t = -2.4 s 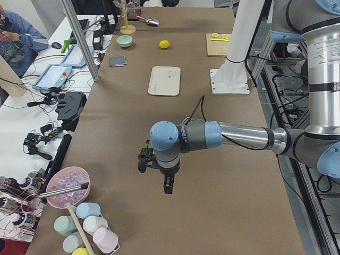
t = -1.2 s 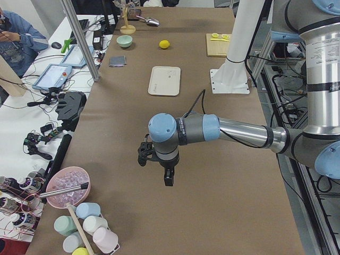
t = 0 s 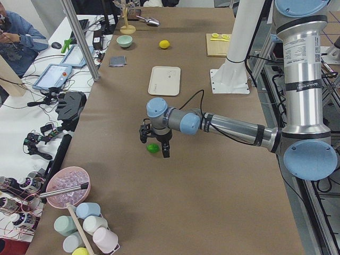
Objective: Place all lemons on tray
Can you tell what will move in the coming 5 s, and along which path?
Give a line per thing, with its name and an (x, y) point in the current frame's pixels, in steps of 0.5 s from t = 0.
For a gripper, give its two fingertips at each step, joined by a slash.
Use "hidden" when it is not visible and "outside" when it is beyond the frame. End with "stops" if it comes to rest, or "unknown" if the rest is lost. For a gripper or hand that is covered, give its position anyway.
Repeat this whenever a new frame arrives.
green lime: (153, 148) (153, 148) (153, 148) (153, 148) (153, 147) (153, 144) (152, 140) (149, 132) (139, 113) (134, 95) (139, 77)
yellow lemon: (164, 44) (164, 44) (164, 44) (164, 44) (164, 44) (164, 44) (164, 44) (164, 44) (163, 43) (161, 45) (155, 54)
robot's left gripper: (168, 156)/(167, 141) (163, 149)/(162, 136) (151, 149)/(151, 137) (151, 152)/(152, 140) (156, 155)/(157, 144) (157, 154)/(158, 145) (158, 147)/(158, 141) (150, 133)/(150, 127) (140, 117)/(141, 111) (135, 95)/(136, 89) (142, 78)/(142, 73)
robot's right gripper: (167, 2)/outside (166, 5)/(167, 0) (161, 15)/(163, 11) (162, 30)/(163, 26) (165, 39)/(165, 34) (165, 43)/(165, 38) (164, 45)/(164, 40) (165, 47)/(164, 41) (165, 47)/(164, 43) (160, 46)/(160, 42) (154, 55)/(155, 52)

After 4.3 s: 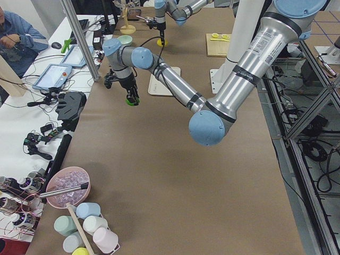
green lime: (132, 101) (137, 84) (145, 72) (151, 75) (154, 77) (156, 80) (159, 83) (160, 84) stops
yellow lemon: (163, 43) (157, 51) (156, 61) (160, 66) (162, 70) stops
robot's left gripper: (137, 103)/(137, 97) (138, 83)/(138, 77) (151, 76)/(150, 72) (158, 79)/(157, 74) (158, 80)/(158, 76) (160, 83)/(159, 79) (163, 86)/(162, 82) (164, 88)/(163, 84) (164, 87)/(163, 80) (158, 88)/(157, 80) (147, 106)/(148, 96)
robot's right gripper: (162, 45)/(162, 42) (155, 50)/(156, 47) (157, 65)/(157, 62) (162, 72)/(162, 68) (162, 72)/(163, 67) (157, 63)/(158, 58) (151, 41)/(154, 37) (152, 19)/(153, 13) (159, 8)/(159, 2) (164, 2)/outside (166, 2)/outside

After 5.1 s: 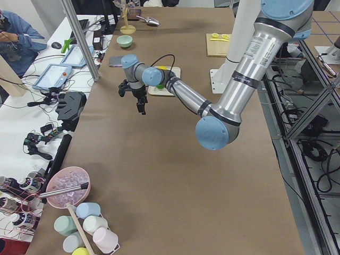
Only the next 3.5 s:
robot's left gripper: (145, 114)/(146, 104) (139, 147)/(143, 134) (143, 169)/(147, 153) (159, 183)/(162, 164) (172, 189)/(174, 170) (178, 195)/(180, 176) stops

